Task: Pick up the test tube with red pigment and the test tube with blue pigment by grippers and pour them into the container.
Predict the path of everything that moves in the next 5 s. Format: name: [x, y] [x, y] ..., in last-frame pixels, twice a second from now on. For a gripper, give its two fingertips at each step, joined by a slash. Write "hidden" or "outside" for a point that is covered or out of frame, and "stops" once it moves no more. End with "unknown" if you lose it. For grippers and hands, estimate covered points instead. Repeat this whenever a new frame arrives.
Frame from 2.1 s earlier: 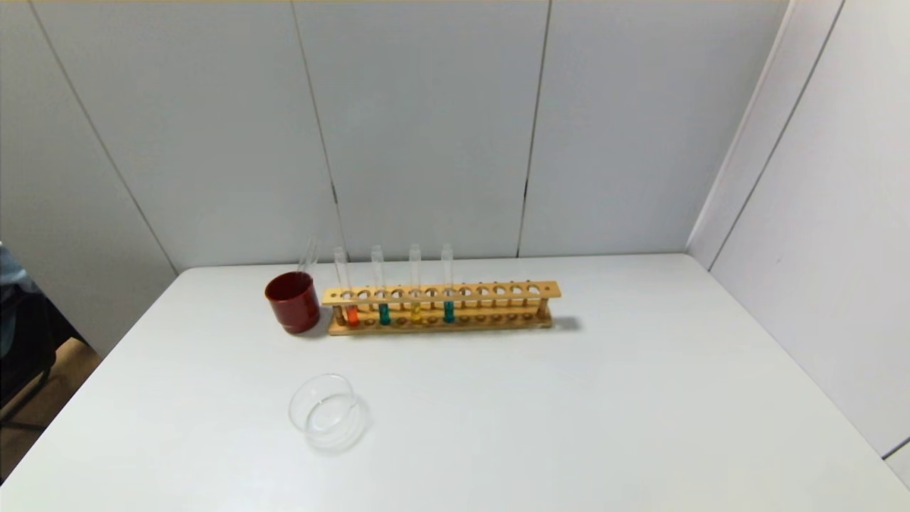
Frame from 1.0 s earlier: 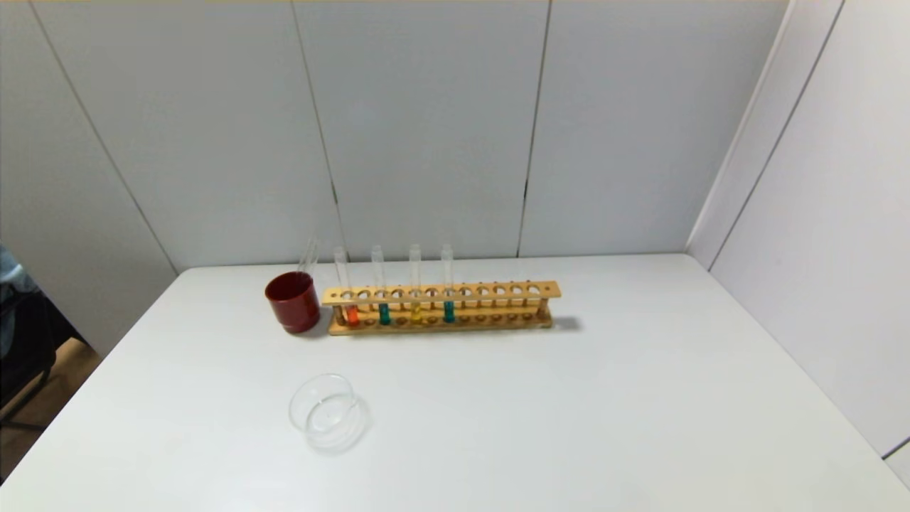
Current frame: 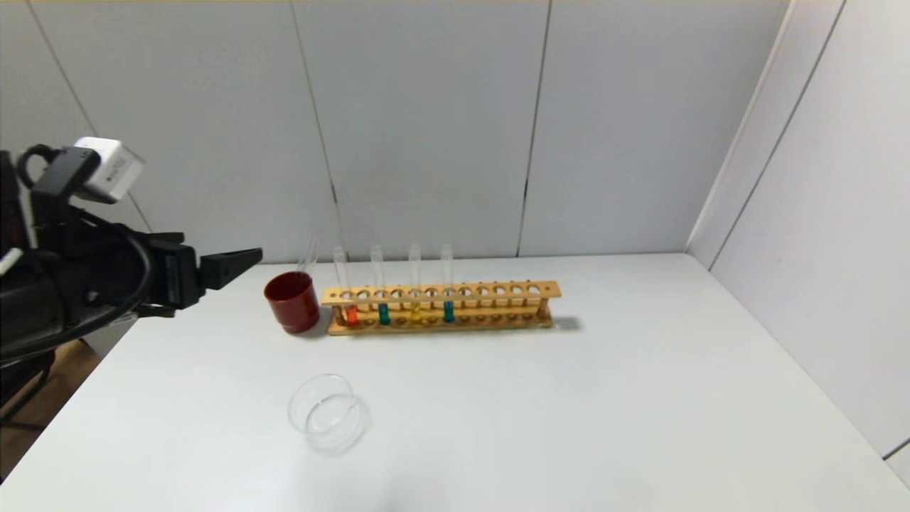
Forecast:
test tube with red pigment: [346, 287] [346, 287] [346, 287] [346, 287] [346, 287] [346, 287] [345, 287] [344, 285] [329, 241] [295, 218] [262, 226]
robot's left gripper: [185, 242]/[255, 255] [268, 263]/[323, 274] [296, 279]/[346, 288] [310, 270]/[358, 278] [322, 269]/[368, 277] [331, 272]/[370, 279] [345, 275]/[354, 276] [346, 273]/[353, 274] [333, 224]/[340, 226] [309, 185]/[318, 187] [260, 214]/[269, 217]

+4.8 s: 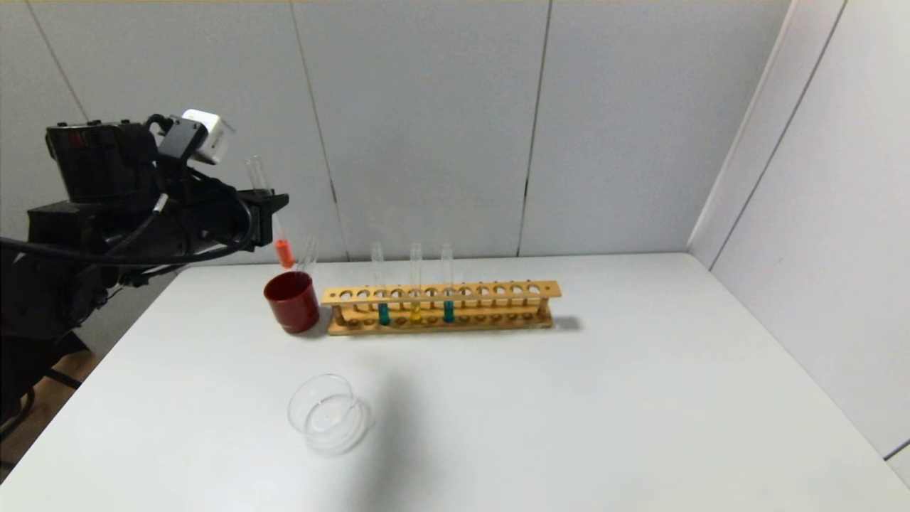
test tube with red pigment: [270, 212] [259, 250] [270, 291] [267, 320] [261, 324] [253, 333] [247, 349] [247, 350] [248, 348] [250, 351] [253, 353]
robot's left gripper: [276, 197]/[286, 199] [273, 227]/[281, 233] [284, 274]/[290, 282] [278, 312]/[283, 323] [276, 320]/[280, 332] [263, 320]/[266, 331] [262, 342]/[265, 353] [263, 343]/[266, 355] [265, 340]/[268, 351] [268, 346]/[270, 357] [273, 348]/[274, 359]

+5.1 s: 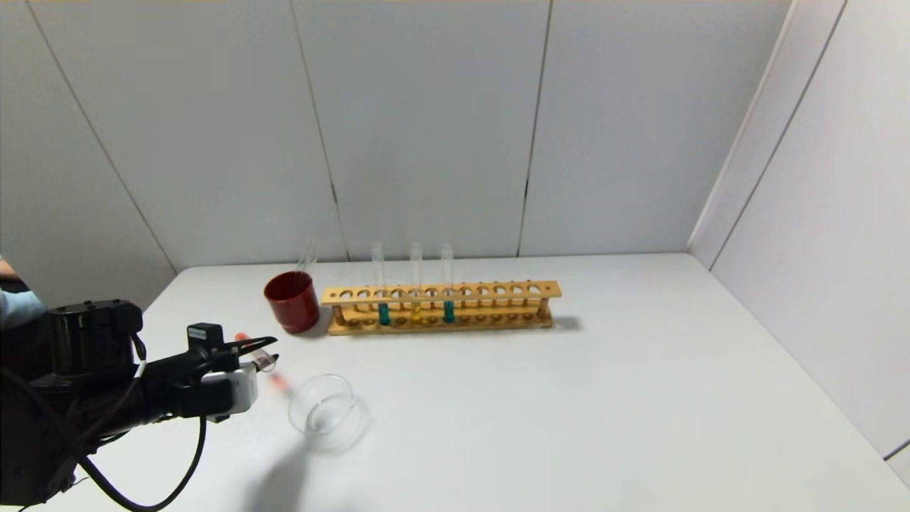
test tube with red pigment: [255, 353] [270, 342] [275, 338] [279, 334] [286, 330] [292, 329] [296, 329] [298, 330] [302, 334] [304, 331] [305, 324]
robot's left gripper: [275, 347]/[275, 358] [289, 339]/[289, 349] [289, 338]/[288, 348] [298, 334]/[297, 343] [305, 332]/[303, 341] [312, 332]/[311, 341] [314, 331]/[312, 340] [315, 334]/[313, 342] [319, 344]/[316, 353] [321, 330]/[318, 337] [321, 326]/[318, 333]

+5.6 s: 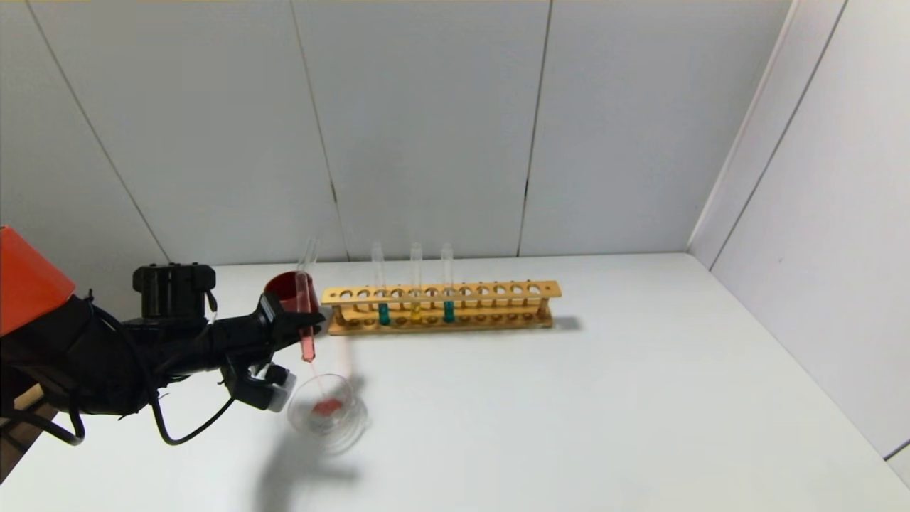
test tube with red pigment: [306, 316] [307, 313] [307, 309] [307, 303] [307, 302] [308, 296] [308, 290] [308, 285] [306, 281] [300, 290] [288, 289]
robot's left gripper: [321, 324]/[318, 331] [323, 319]/[320, 326] [324, 315]/[321, 321] [323, 310]/[320, 317] [323, 310]/[320, 316] [323, 306]/[320, 312] [324, 302]/[321, 307] [323, 299]/[320, 304] [323, 293]/[320, 298] [318, 298]/[315, 304] [299, 288]/[299, 297]

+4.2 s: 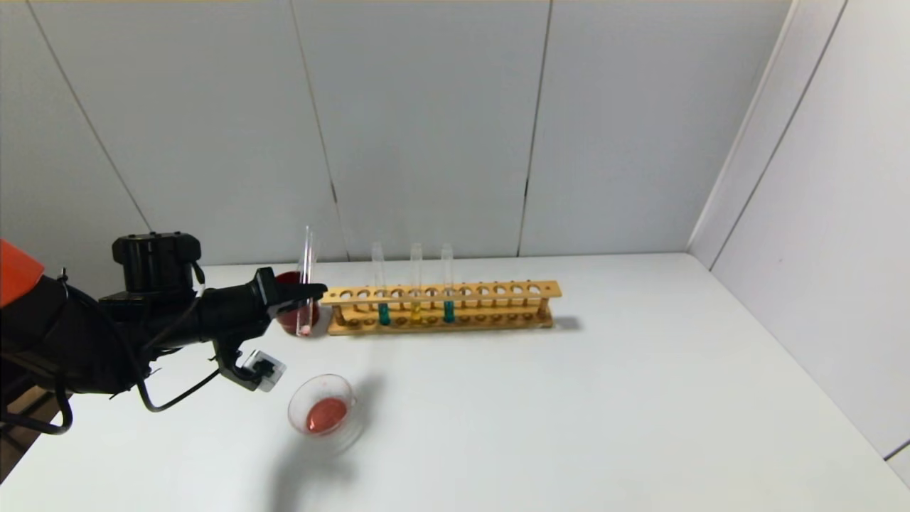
test tube with red pigment: [306, 279] [296, 297] [283, 282] [259, 244] [249, 228] [260, 238] [269, 248] [272, 259] [275, 273] [280, 286] [282, 291]
robot's left gripper: [323, 293]/[319, 298] [312, 300]/[309, 307] [290, 260]/[293, 270] [265, 222]/[274, 227] [249, 212]/[259, 214] [263, 230]/[272, 231] [272, 236]/[281, 237] [272, 246]/[281, 247] [270, 249]/[284, 250] [251, 240]/[300, 244] [224, 208]/[287, 213]

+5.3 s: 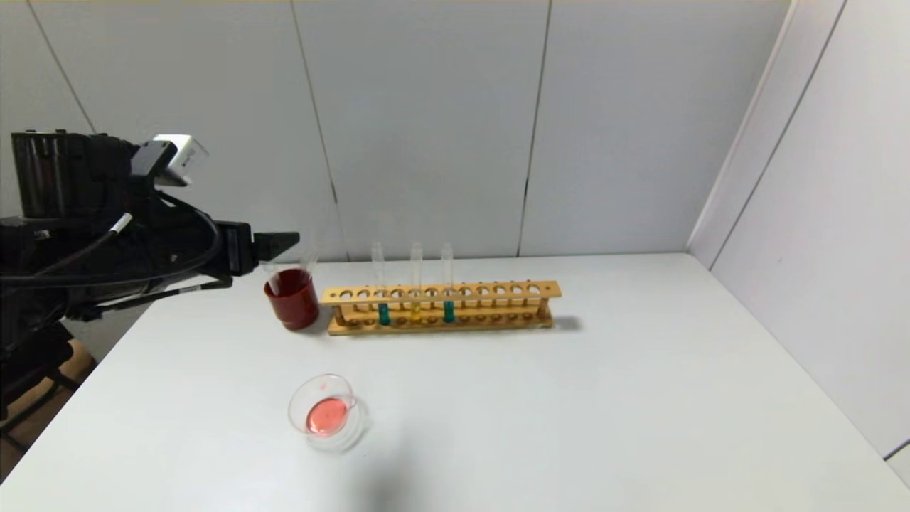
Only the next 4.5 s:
robot's left gripper: [227, 239]/[292, 243] [235, 281]/[300, 287] [246, 299]/[310, 308] [250, 289]/[313, 298] [257, 290]/[319, 306] [271, 256]/[335, 274] [278, 267]/[341, 285] [290, 270]/[351, 285] [312, 267]/[370, 281] [325, 269]/[381, 283]

